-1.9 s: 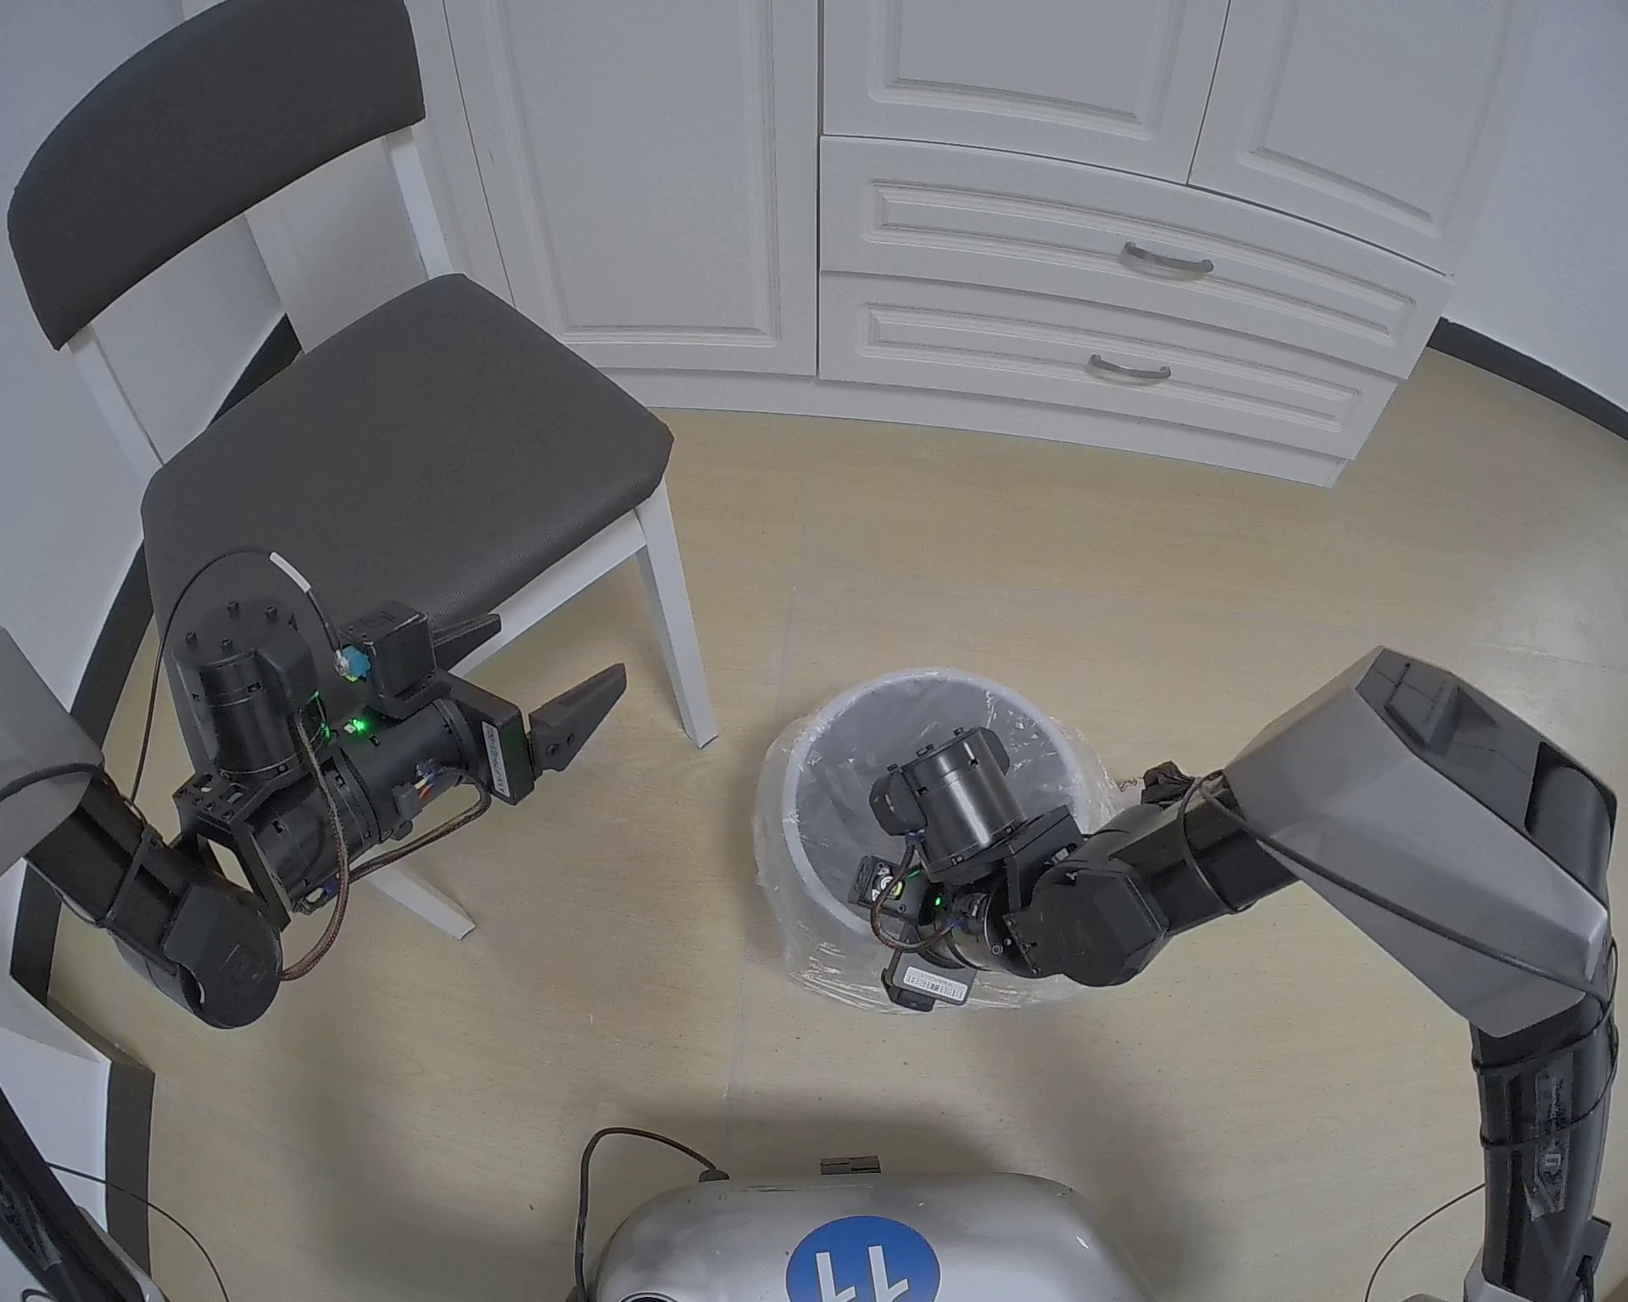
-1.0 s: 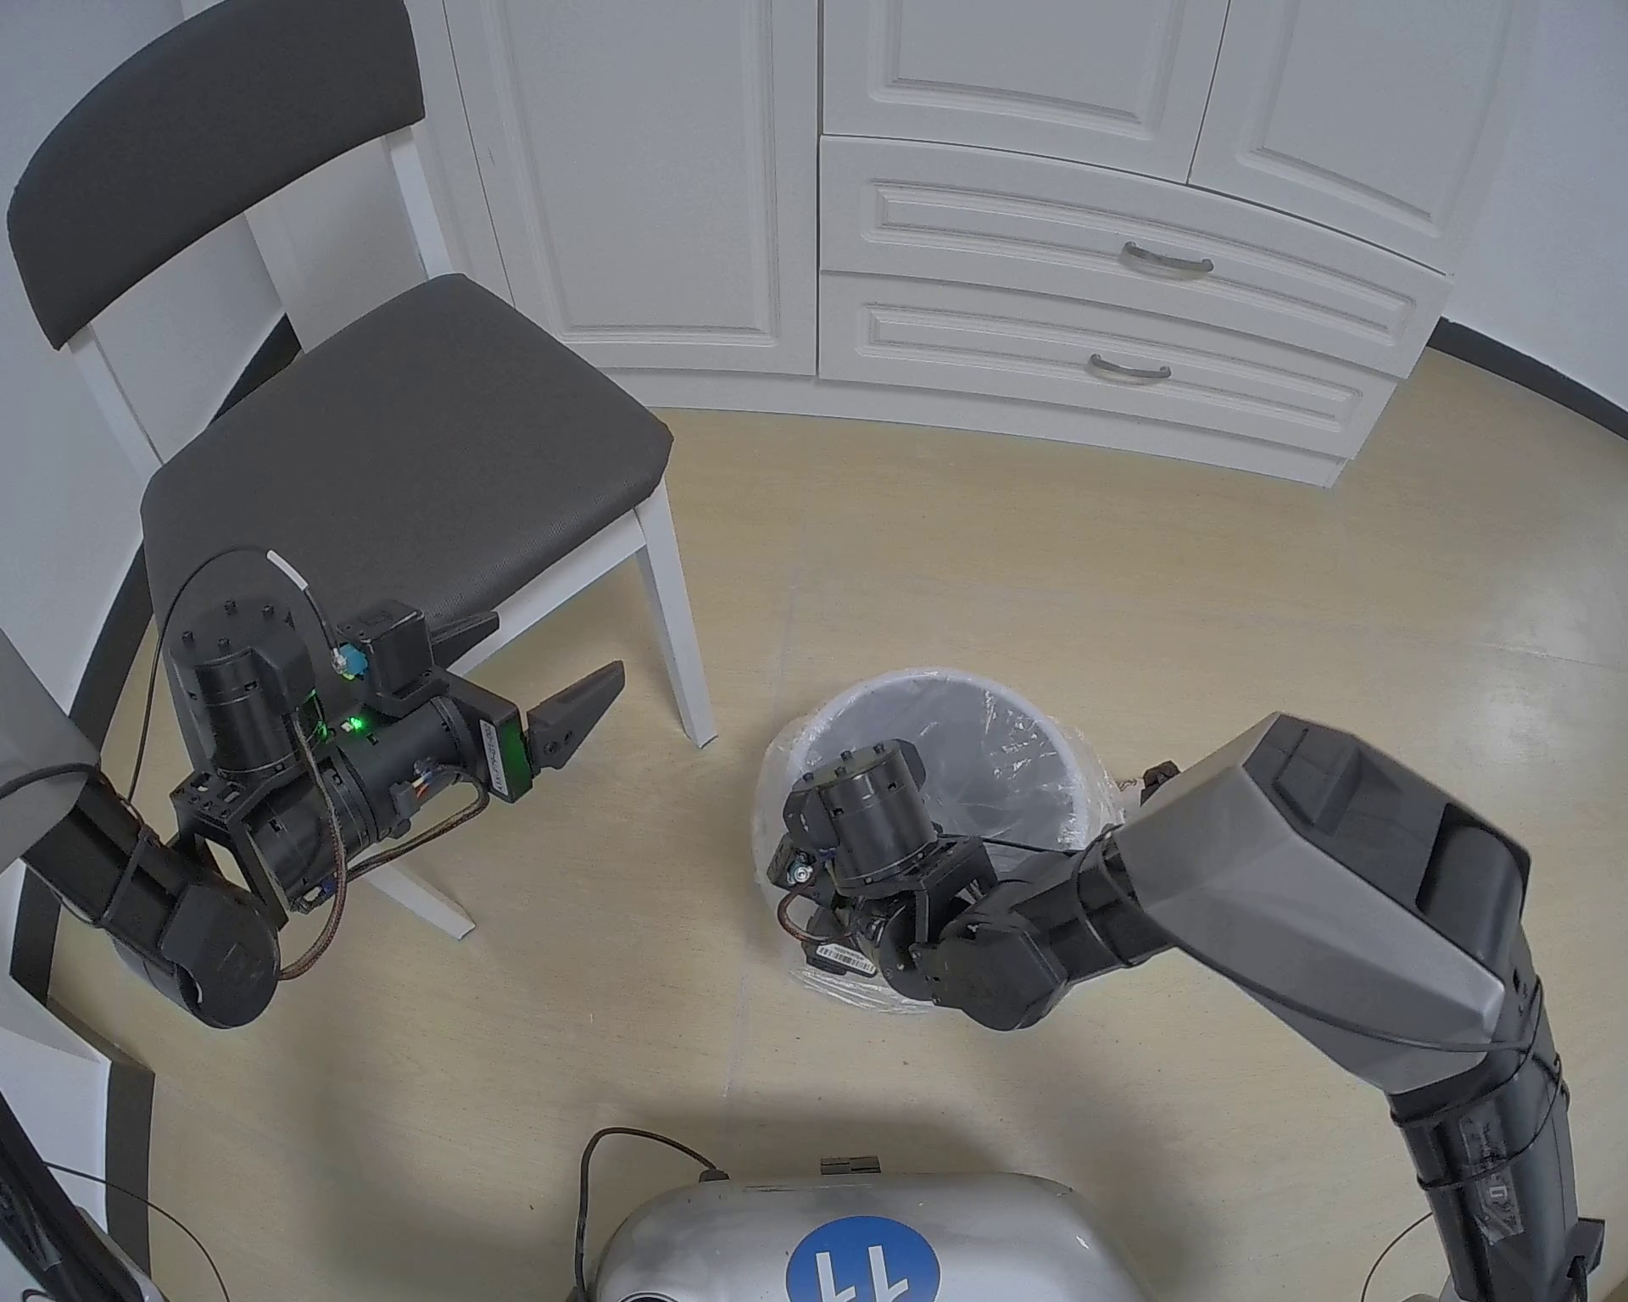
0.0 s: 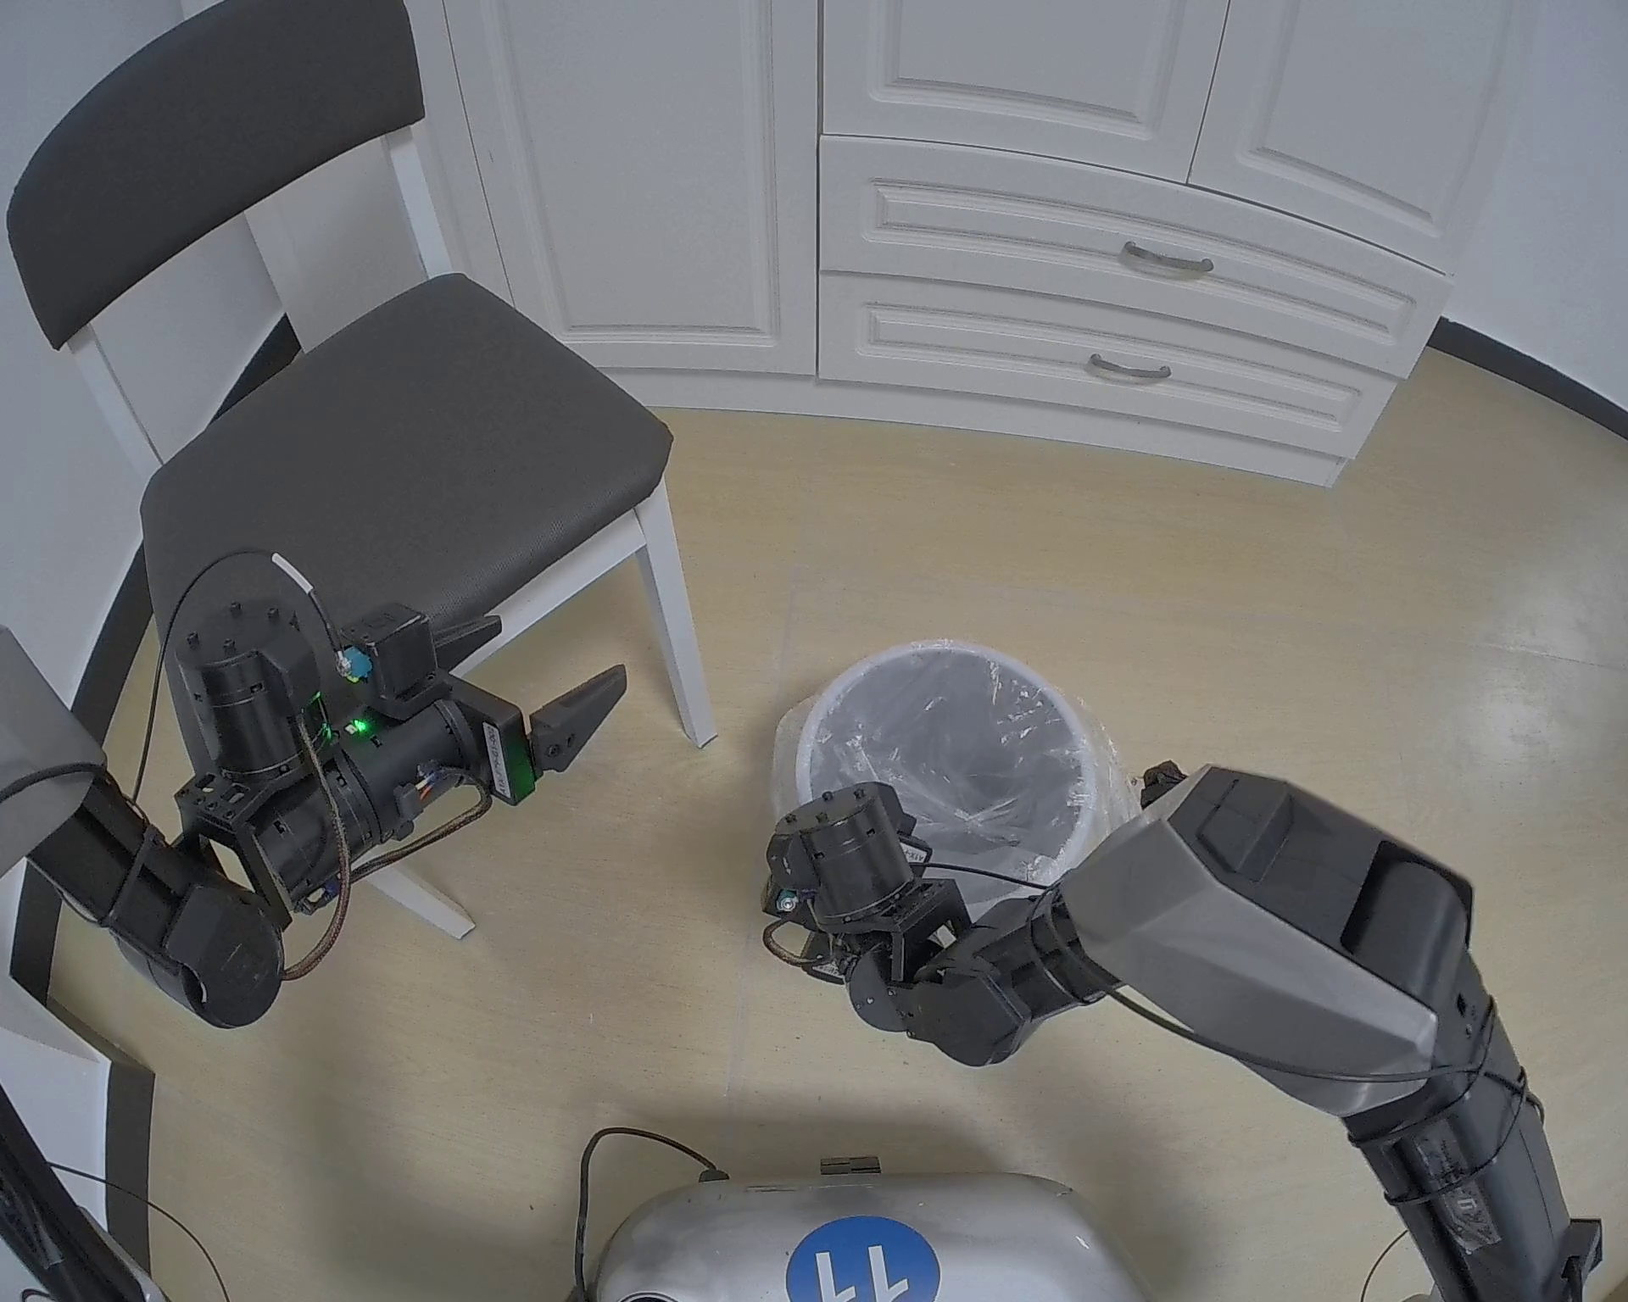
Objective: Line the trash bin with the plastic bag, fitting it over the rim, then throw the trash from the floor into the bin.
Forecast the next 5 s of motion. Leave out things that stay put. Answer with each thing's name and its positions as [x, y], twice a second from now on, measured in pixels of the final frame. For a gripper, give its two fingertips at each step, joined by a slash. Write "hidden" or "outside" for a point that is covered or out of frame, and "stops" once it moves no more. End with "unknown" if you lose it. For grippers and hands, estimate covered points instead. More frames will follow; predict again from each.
robot's left gripper: [495, 629]/[615, 675] [494, 627]/[614, 674] [496, 628]/[615, 674] [497, 633]/[617, 678] [499, 638]/[618, 684] [496, 625]/[616, 671] [496, 623]/[616, 670] [497, 624]/[617, 671] [497, 624]/[617, 671] [526, 648]/[652, 698] [528, 692]/[673, 731]
robot's right gripper: [823, 924]/[870, 813] [888, 806]/[960, 685] [1001, 744]/[1080, 644] [1016, 752]/[1087, 663] [1020, 737]/[1091, 650] [1024, 751]/[1095, 655] [1061, 838]/[1119, 726] [1053, 888]/[1105, 770] [1075, 805]/[1143, 694] [1115, 818]/[1223, 751] [1172, 796]/[1271, 768]

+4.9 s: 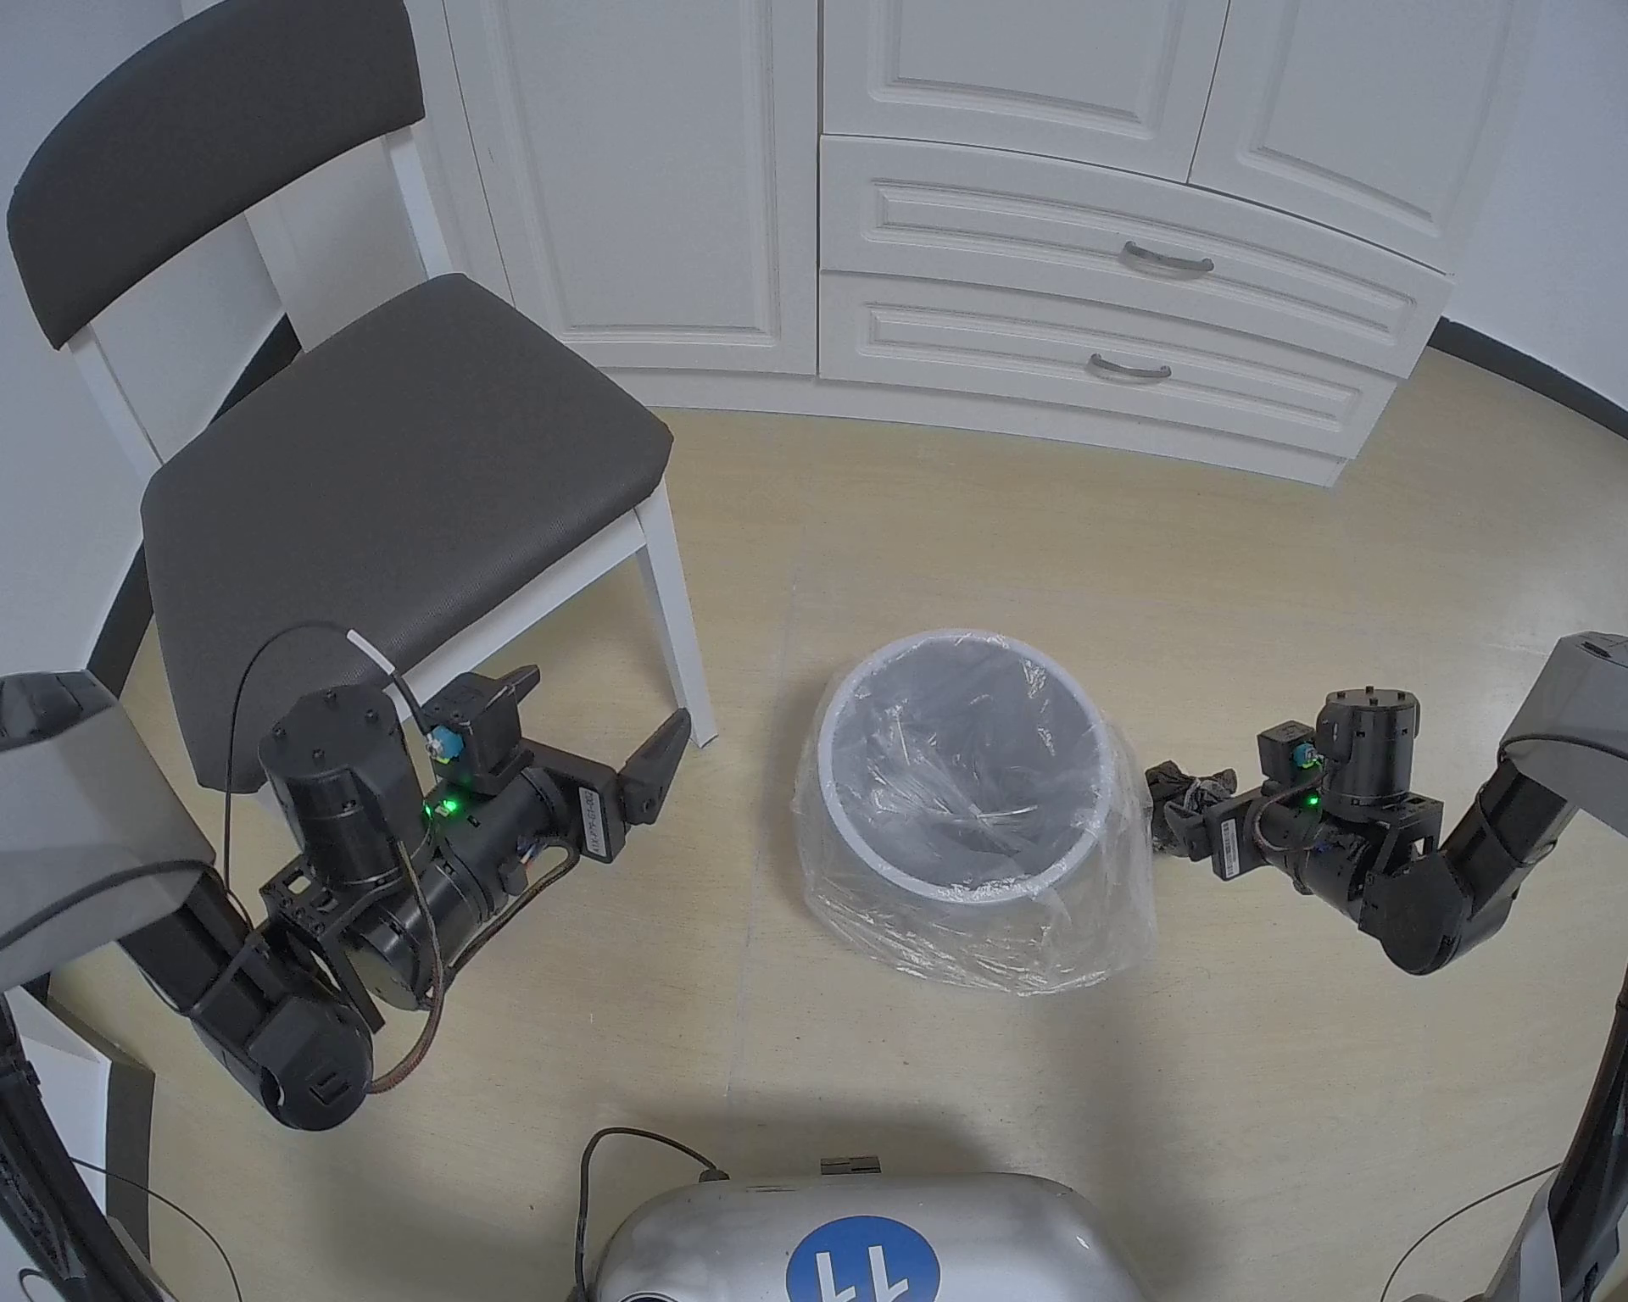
robot's left gripper: [533, 679]/[676, 719] [486, 723]/[629, 759] [461, 716]/[604, 750] [456, 708]/[600, 742] [457, 730]/[602, 769] [500, 800]/[638, 841] [589, 844]/[719, 885] [639, 842]/[757, 877] [658, 773]/[764, 796] [688, 755]/[785, 777] [698, 797]/[793, 823]
robot's right gripper: [1175, 808]/[1277, 766] [1134, 822]/[1225, 805] [1090, 864]/[1176, 851] [1053, 854]/[1135, 841] [1047, 868]/[1124, 860] [1117, 850]/[1201, 819] [1153, 803]/[1245, 765] [1204, 734]/[1301, 697] [1229, 704]/[1326, 672] [1251, 692]/[1347, 664] [1263, 691]/[1357, 664]

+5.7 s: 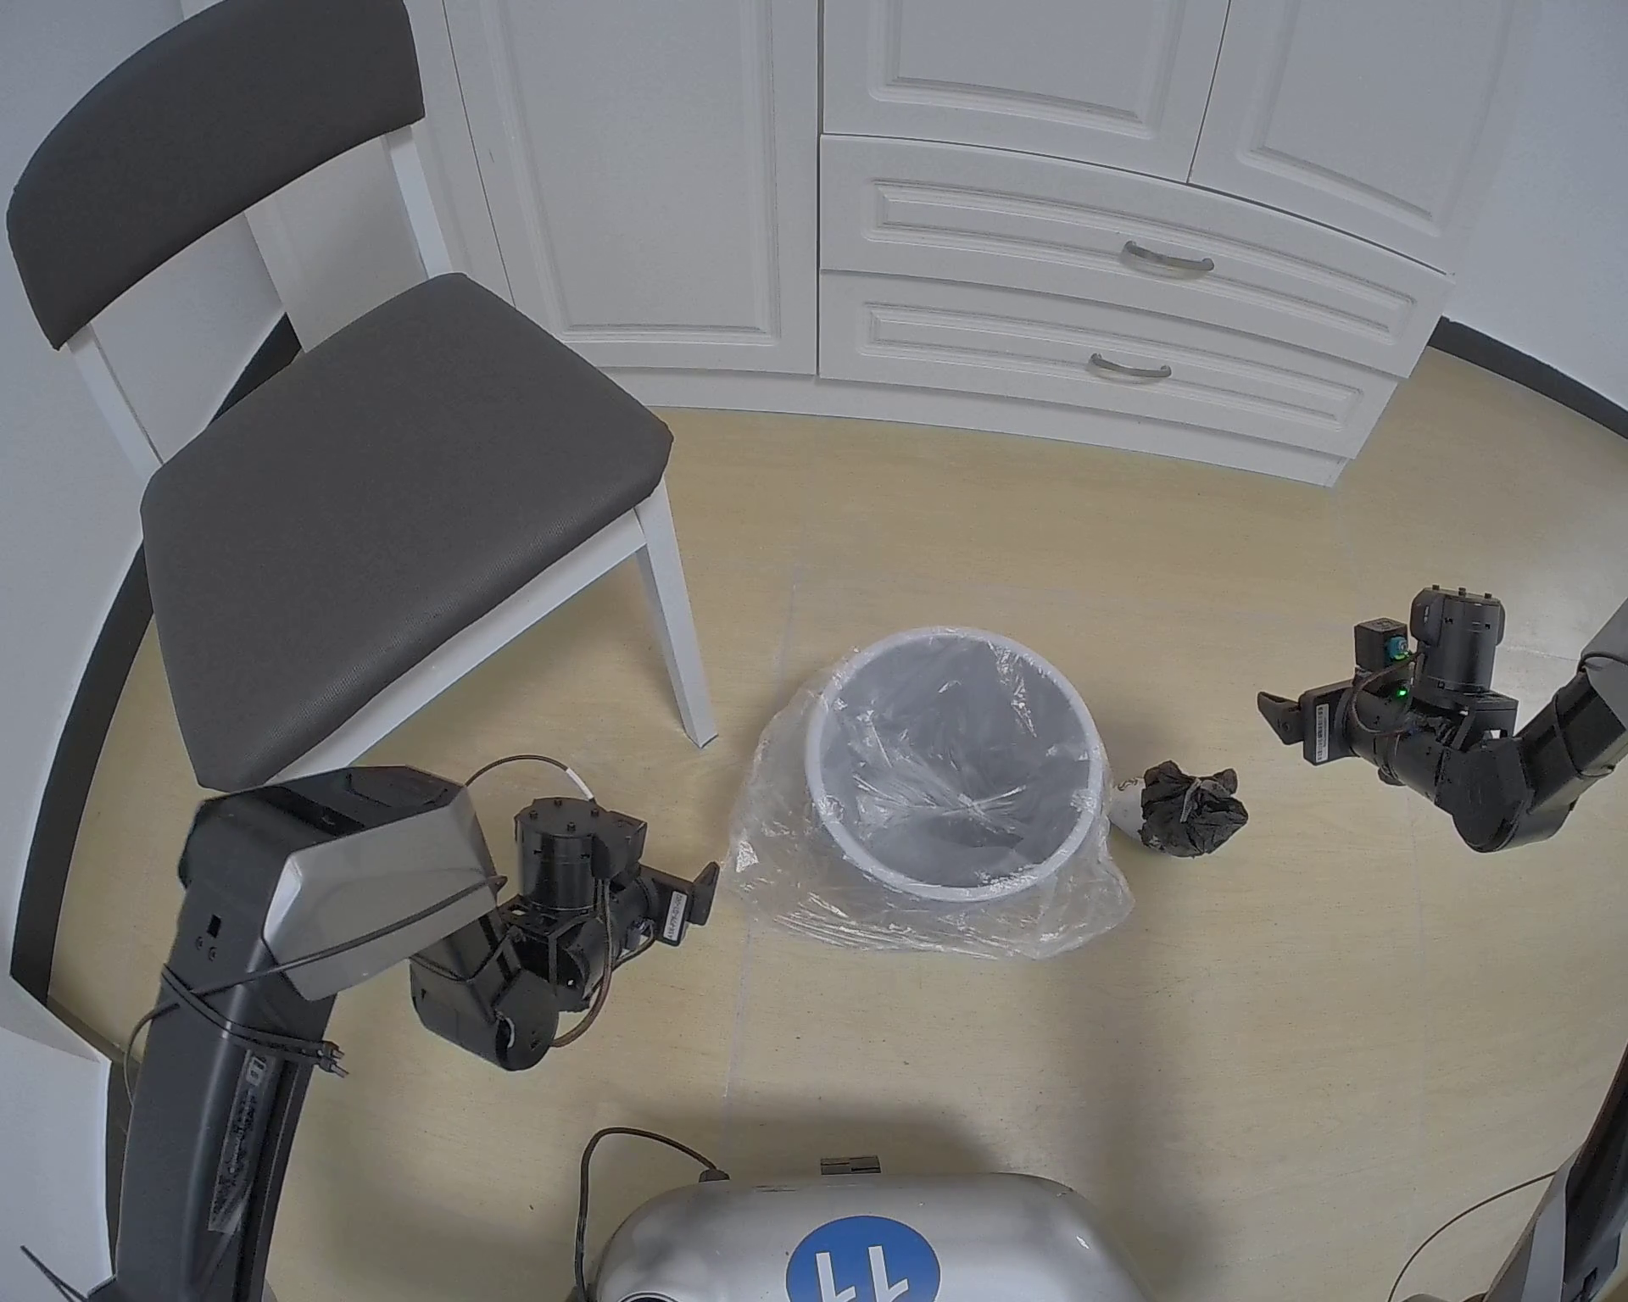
crumpled black and white trash: [1178, 809] [1178, 809] [1178, 809] [1178, 809] [1178, 809] [1178, 809] [1178, 809] [1186, 777] [1196, 737] [1218, 600] [1129, 582]
robot's left gripper: [603, 833]/[707, 869] [600, 784]/[710, 821] [700, 775]/[800, 815] [710, 762]/[805, 795] [685, 810]/[785, 848] [622, 801]/[744, 849] [575, 790]/[714, 841] [517, 773]/[665, 817] [469, 755]/[618, 787] [431, 697]/[589, 742] [386, 639]/[553, 694]
robot's right gripper: [1268, 700]/[1360, 676] [1256, 735]/[1344, 711] [1249, 753]/[1336, 730] [1247, 768]/[1332, 748] [1251, 763]/[1336, 745] [1233, 774]/[1316, 767] [1178, 818]/[1257, 819] [1165, 825]/[1182, 826] [1232, 756]/[1237, 757] [1290, 639]/[1296, 637] [1212, 616]/[1219, 616]

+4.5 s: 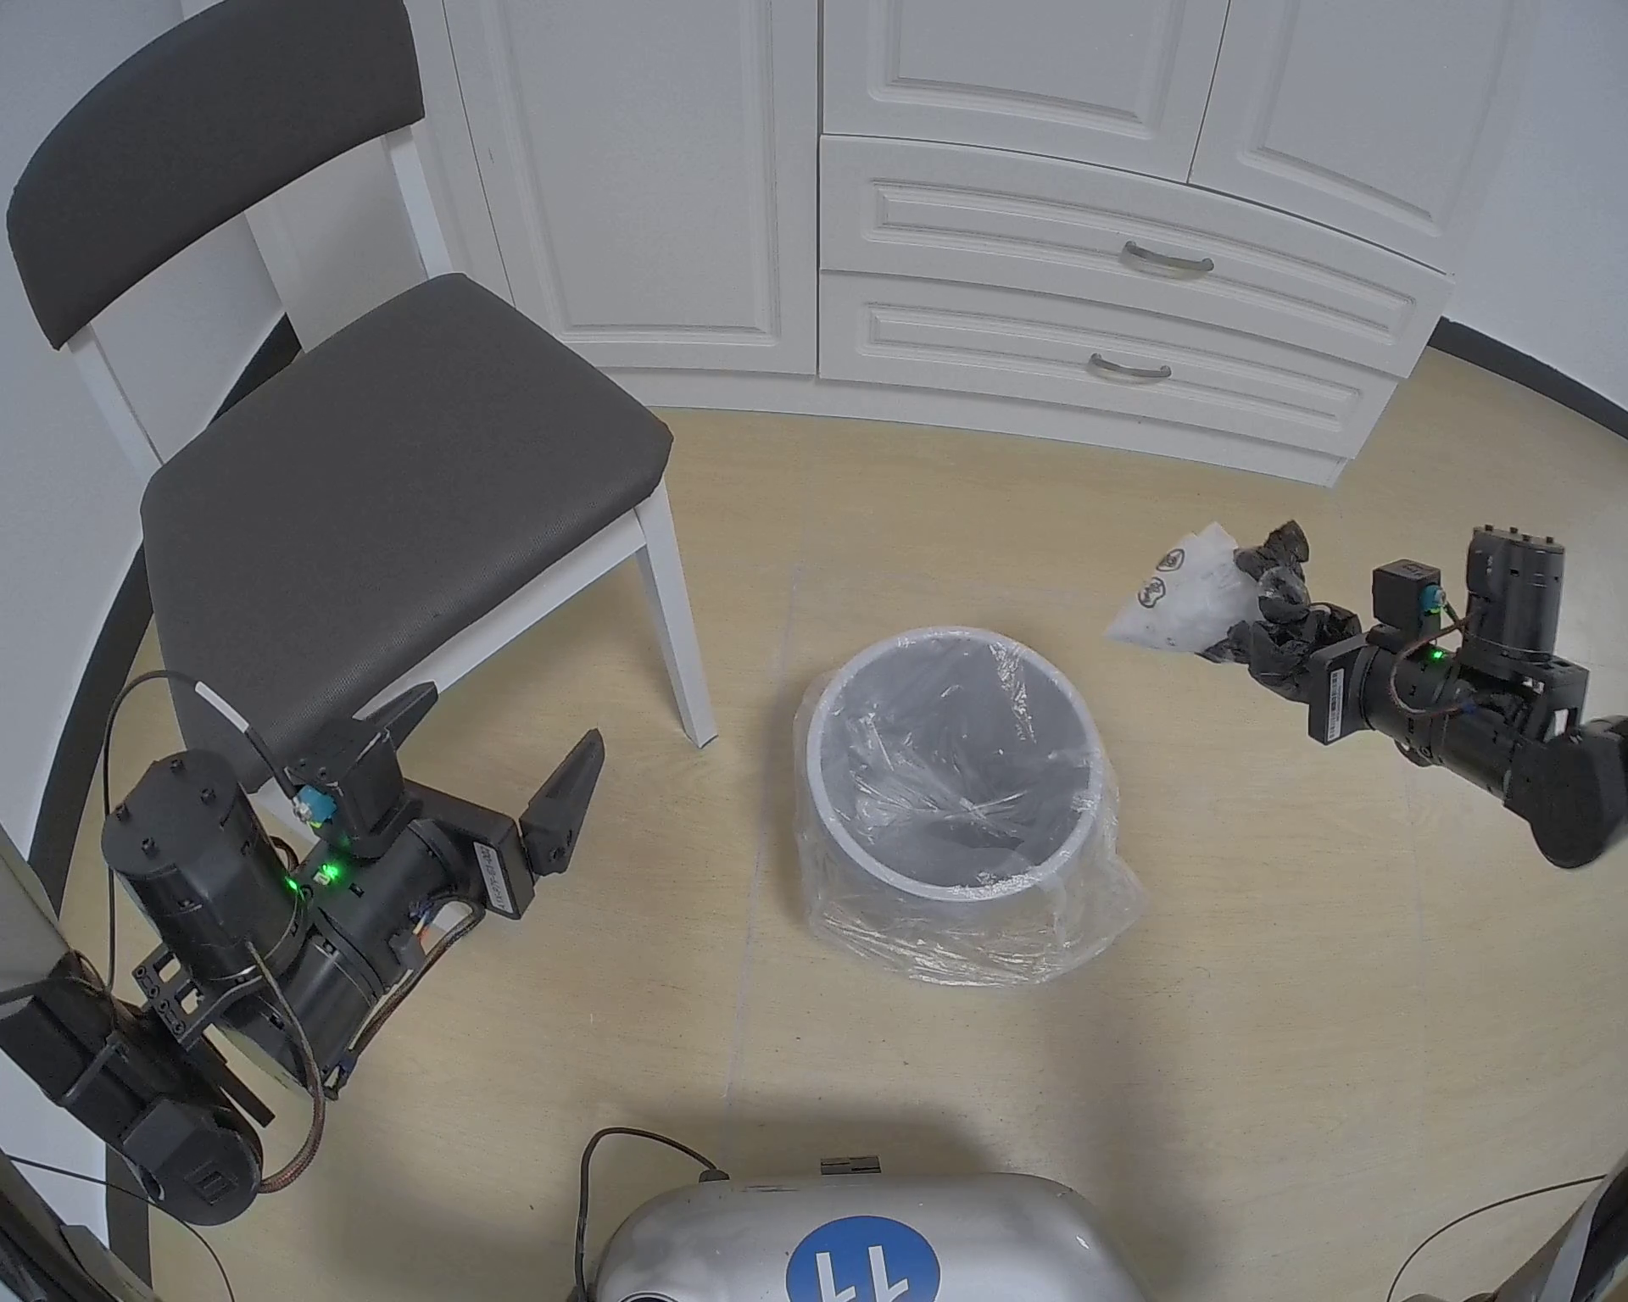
crumpled black and white trash: [1218, 600] [1129, 582] [946, 722] [964, 771] [978, 780] [956, 795] [971, 806] [973, 820] stops
robot's left gripper: [431, 697]/[589, 742] [386, 639]/[553, 694] [335, 601]/[502, 652] [321, 595]/[487, 643] [320, 597]/[486, 645] [312, 589]/[478, 636] [310, 588]/[477, 635] [309, 588]/[475, 635] [310, 590]/[476, 637] [319, 613]/[486, 669] [340, 636]/[506, 700]
robot's right gripper: [1290, 639]/[1296, 637] [1212, 616]/[1219, 616] [1003, 720]/[1012, 722] [1012, 767]/[1020, 769] [1022, 775]/[1029, 777] [988, 810]/[994, 813] [997, 774]/[1005, 776] [944, 778]/[1057, 817] [966, 737]/[1089, 775] [1047, 741]/[1181, 739] [1089, 668]/[1206, 633]

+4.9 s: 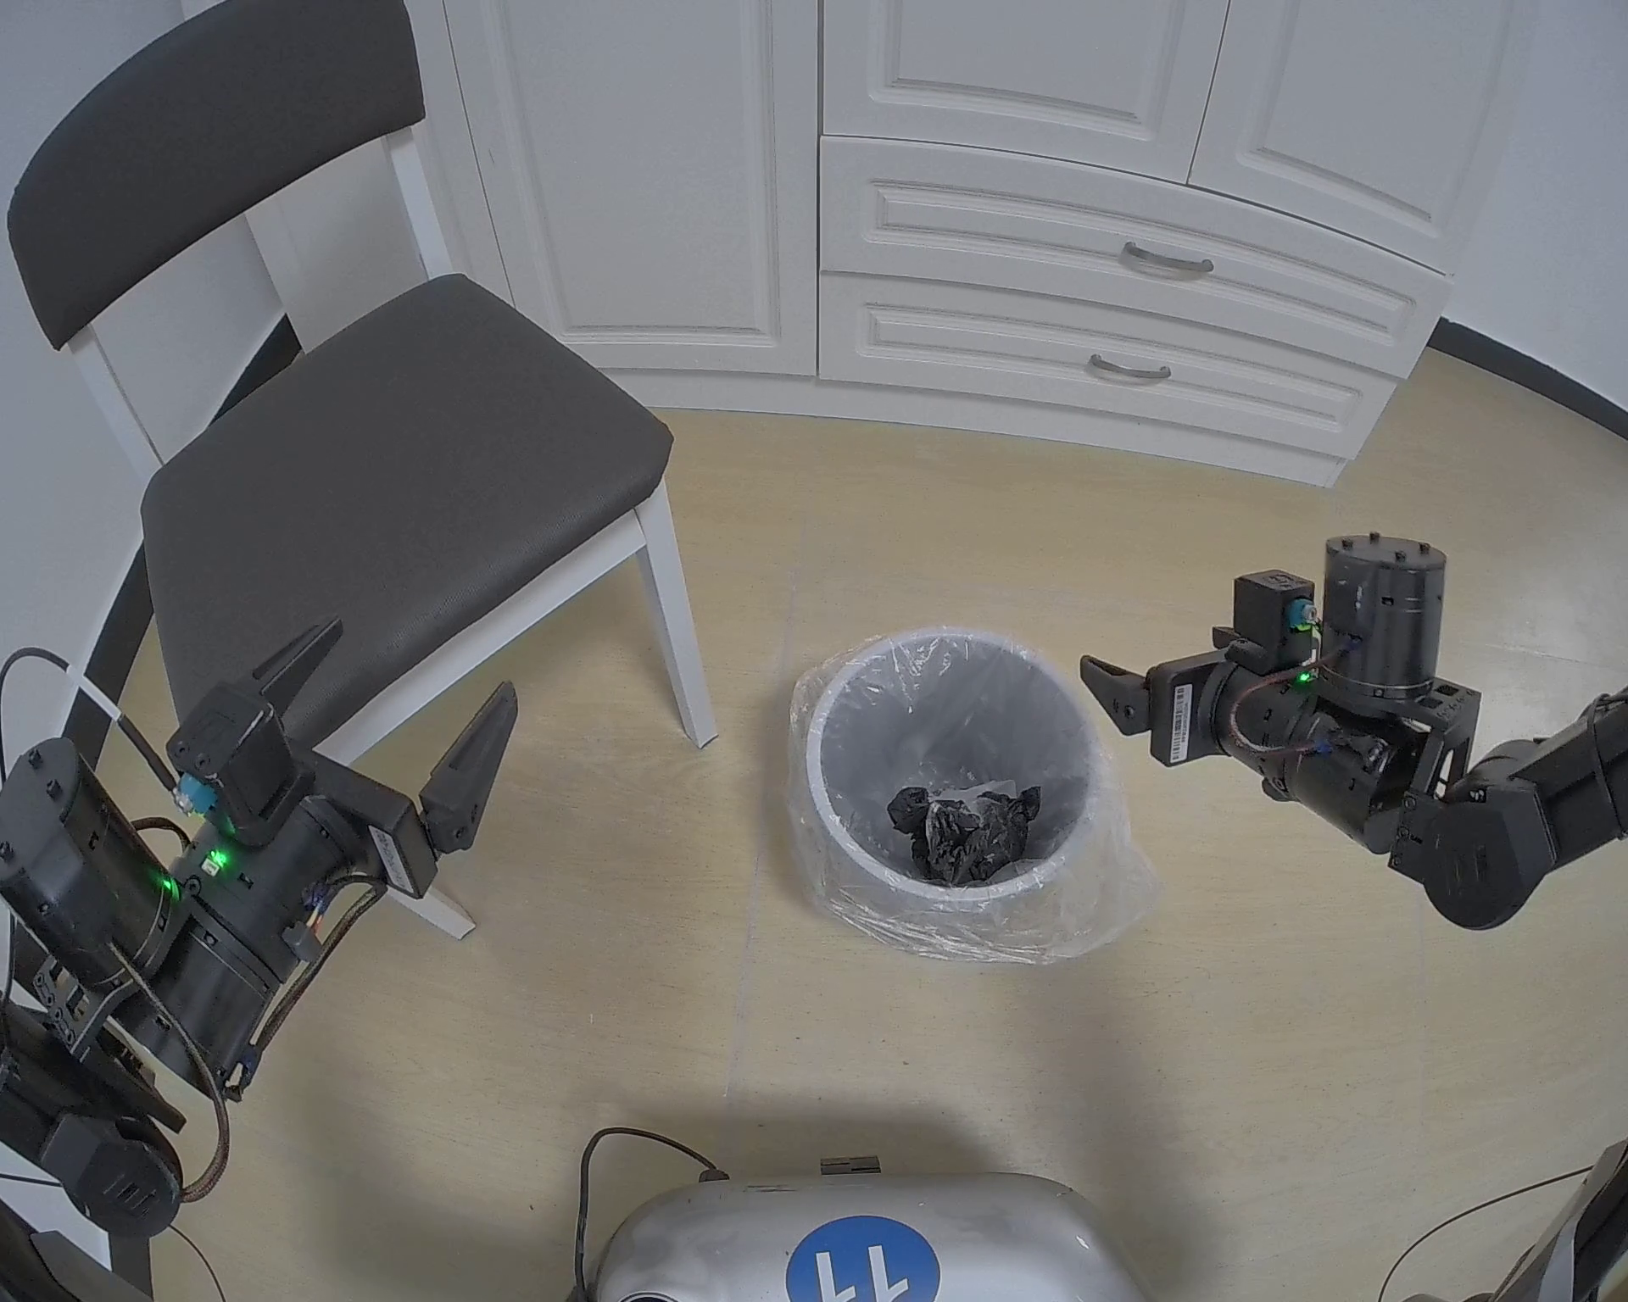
robot's left gripper: [336, 631]/[502, 694] [360, 660]/[523, 724] [317, 642]/[482, 689] [132, 622]/[277, 629] [10, 644]/[136, 631] outside/[31, 707] outside outside outside outside/[21, 1027] [58, 1085]/[165, 1131]
robot's right gripper: [1091, 664]/[1216, 636] [1136, 588]/[1245, 556] [1321, 550]/[1432, 540] [1459, 656]/[1550, 674] [1602, 691]/outside outside outside outside outside outside outside

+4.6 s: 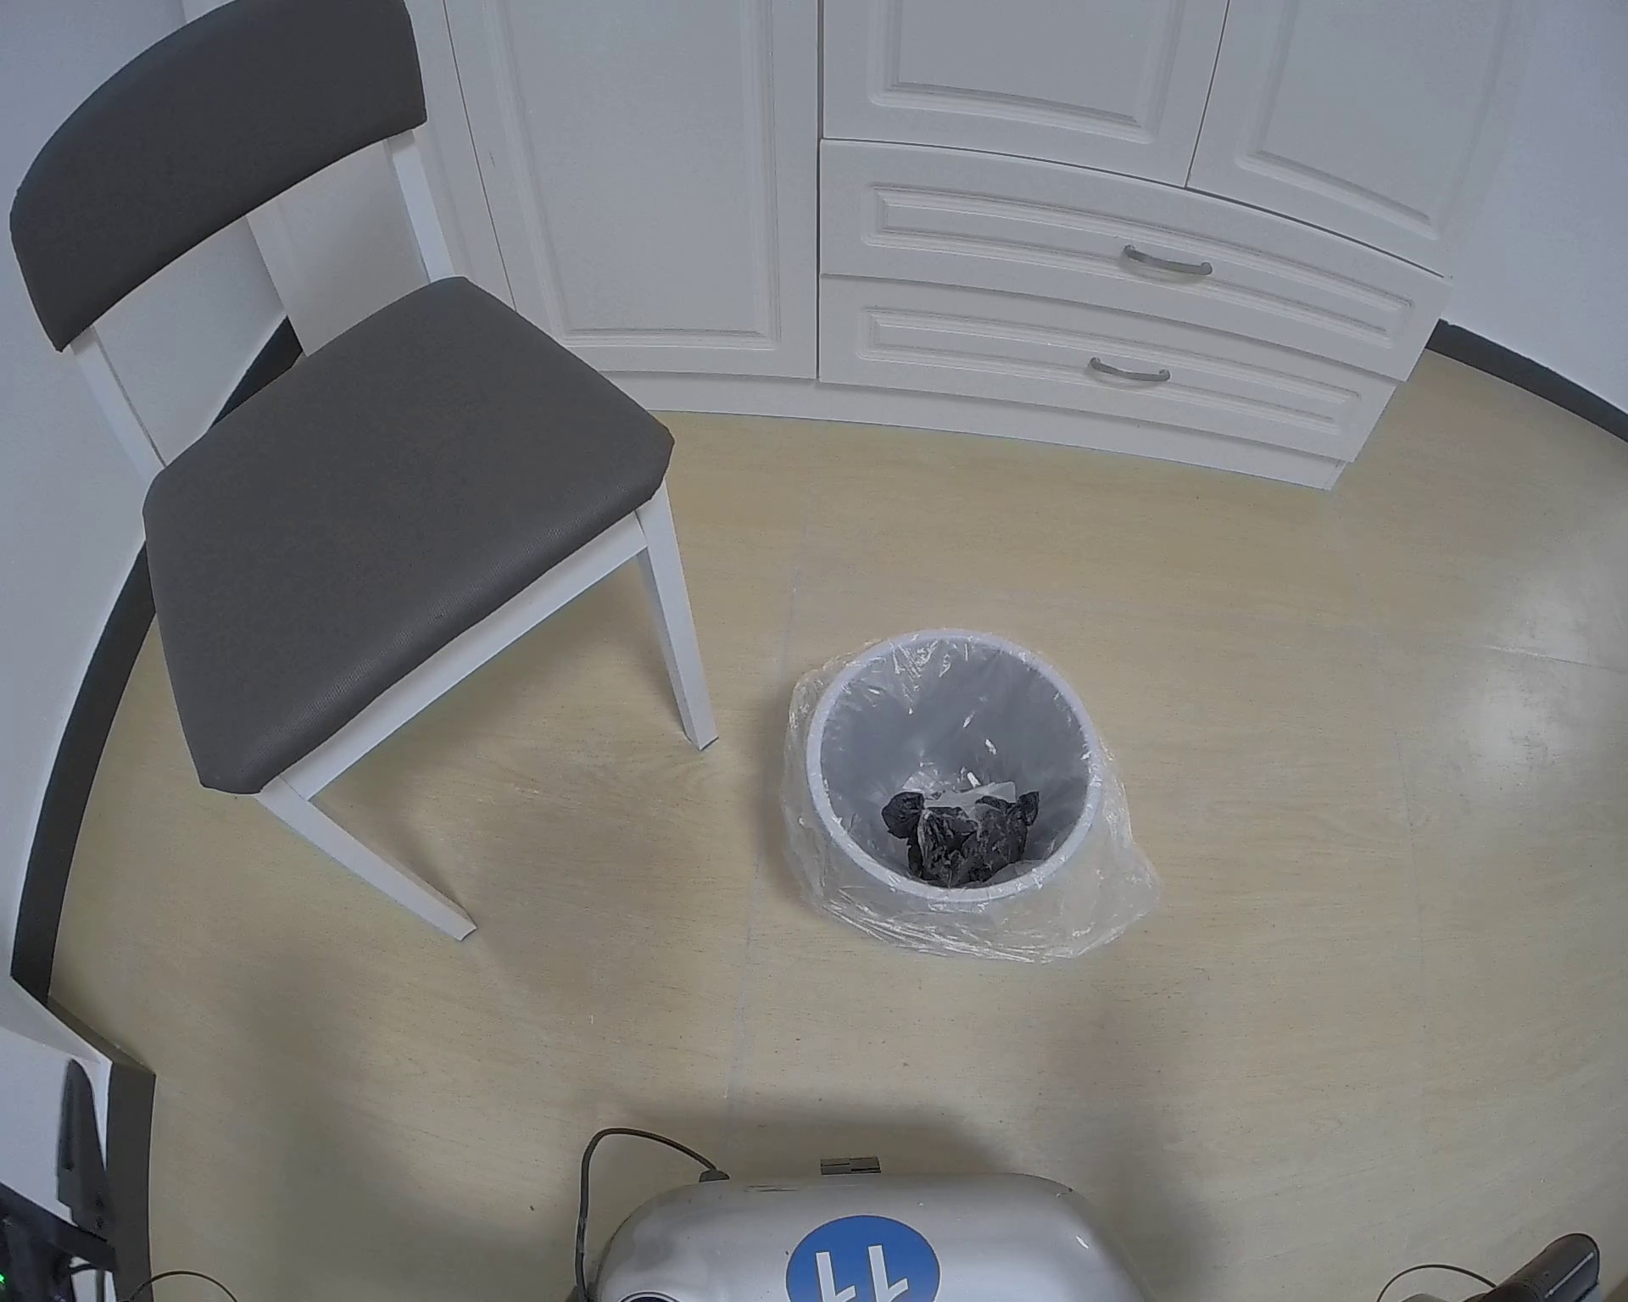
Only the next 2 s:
robot's left gripper: outside/[73, 1061] [60, 1086]/[167, 1132] stops
robot's right gripper: outside outside [1571, 1052]/outside [1558, 1064]/outside [1544, 1079]/[1618, 1033]

